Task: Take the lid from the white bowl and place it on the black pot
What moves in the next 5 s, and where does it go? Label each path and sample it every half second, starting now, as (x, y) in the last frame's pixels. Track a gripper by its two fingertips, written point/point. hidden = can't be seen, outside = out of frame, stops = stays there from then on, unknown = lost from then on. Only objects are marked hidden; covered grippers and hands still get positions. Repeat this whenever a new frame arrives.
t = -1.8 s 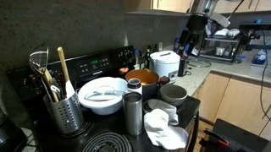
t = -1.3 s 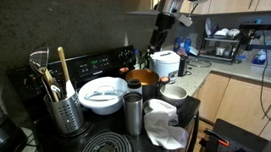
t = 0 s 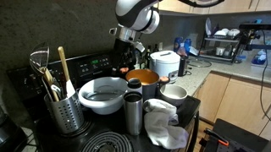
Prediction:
glass lid with metal handle: (104, 94) (104, 94) (104, 94) (104, 94) (104, 94) (104, 94) (104, 94) (104, 87) (103, 79) (104, 70) (117, 59)
gripper: (116, 69)/(114, 74) (115, 76)/(113, 82) (112, 82)/(110, 88) (110, 82)/(108, 88) (110, 84)/(107, 89) (108, 87)/(107, 89) (108, 87)/(108, 88) (108, 85)/(108, 85) (106, 74)/(106, 75) (107, 62)/(107, 63) (120, 51)/(119, 52)

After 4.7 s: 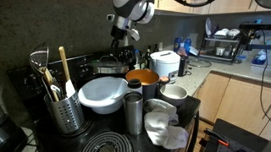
glass lid with metal handle: (108, 66) (122, 56) (134, 57) (138, 61) (141, 65) (144, 69) (144, 70) (143, 73) (143, 74) stops
gripper: (111, 58)/(111, 59) (124, 49)/(124, 49) (136, 50)/(136, 51) (144, 56)/(143, 57) (146, 59)/(145, 60) (146, 62)/(145, 63) (146, 63)/(146, 64) (144, 65)/(144, 66) (144, 67)/(144, 68) stops

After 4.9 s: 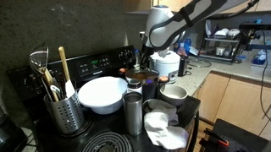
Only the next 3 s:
gripper: (143, 67)/(143, 68) (143, 67)/(142, 68) (142, 63)/(140, 67) (144, 57)/(139, 65) (151, 54)/(146, 62) (159, 45)/(154, 52) (163, 41)/(157, 47)

